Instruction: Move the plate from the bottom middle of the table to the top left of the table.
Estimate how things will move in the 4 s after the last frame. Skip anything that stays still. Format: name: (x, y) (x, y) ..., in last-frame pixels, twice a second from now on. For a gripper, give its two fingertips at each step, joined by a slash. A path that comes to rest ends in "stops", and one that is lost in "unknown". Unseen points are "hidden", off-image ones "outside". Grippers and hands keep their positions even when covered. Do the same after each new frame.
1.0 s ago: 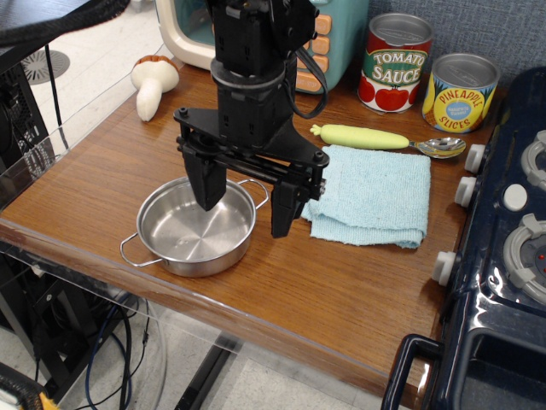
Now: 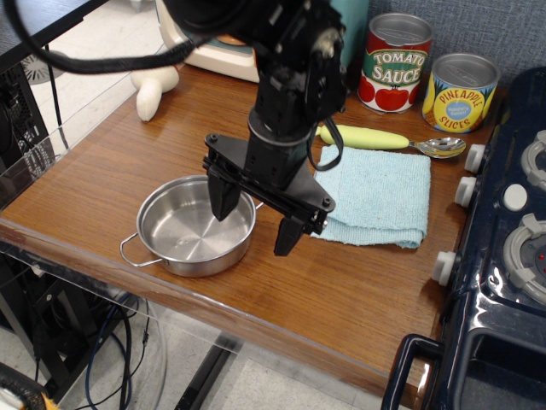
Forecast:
small silver pot: (196, 226) (196, 226) (196, 226) (178, 210) (177, 143) (204, 119) (224, 118) stops
black gripper: (220, 220)/(281, 255) (221, 235)/(263, 261) (221, 251)/(245, 267) (210, 243)/(222, 252) (213, 179)/(224, 185) (237, 149)/(246, 155) (251, 146)/(258, 151) (237, 140)/(266, 160) (233, 121)/(278, 149)

